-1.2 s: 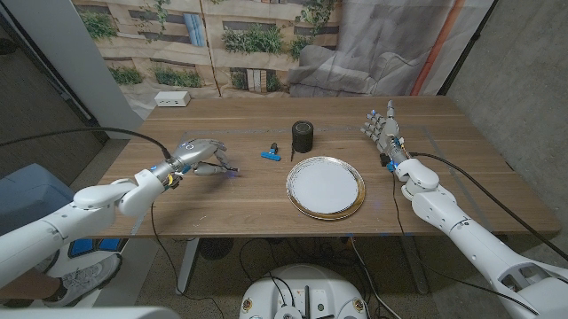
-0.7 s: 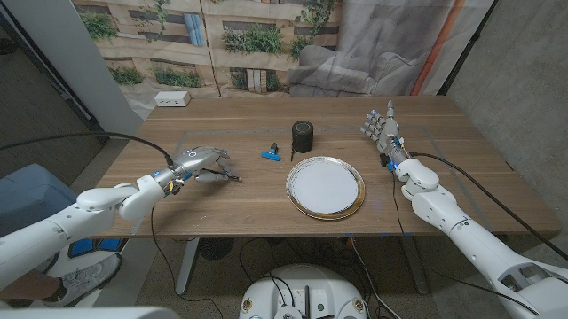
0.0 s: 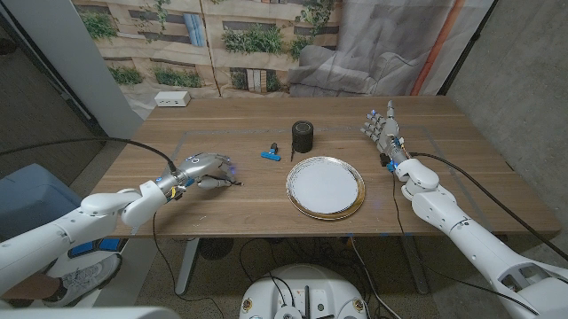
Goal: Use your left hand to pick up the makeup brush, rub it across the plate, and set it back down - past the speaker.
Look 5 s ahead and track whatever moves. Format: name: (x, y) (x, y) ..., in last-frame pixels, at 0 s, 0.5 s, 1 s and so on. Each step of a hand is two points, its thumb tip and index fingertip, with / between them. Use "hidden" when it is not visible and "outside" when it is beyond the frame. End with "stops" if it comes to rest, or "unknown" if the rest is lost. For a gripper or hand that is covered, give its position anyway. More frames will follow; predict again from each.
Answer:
left robot hand: (230, 183)/(233, 179) (231, 184)/(234, 179) (232, 187)/(237, 176) (230, 189)/(238, 171) (228, 188)/(237, 166) (229, 180)/(236, 159) (232, 164)/(233, 149) (229, 144)/(229, 134) (228, 132)/(227, 125) (228, 123)/(226, 117) (228, 120)/(225, 115)

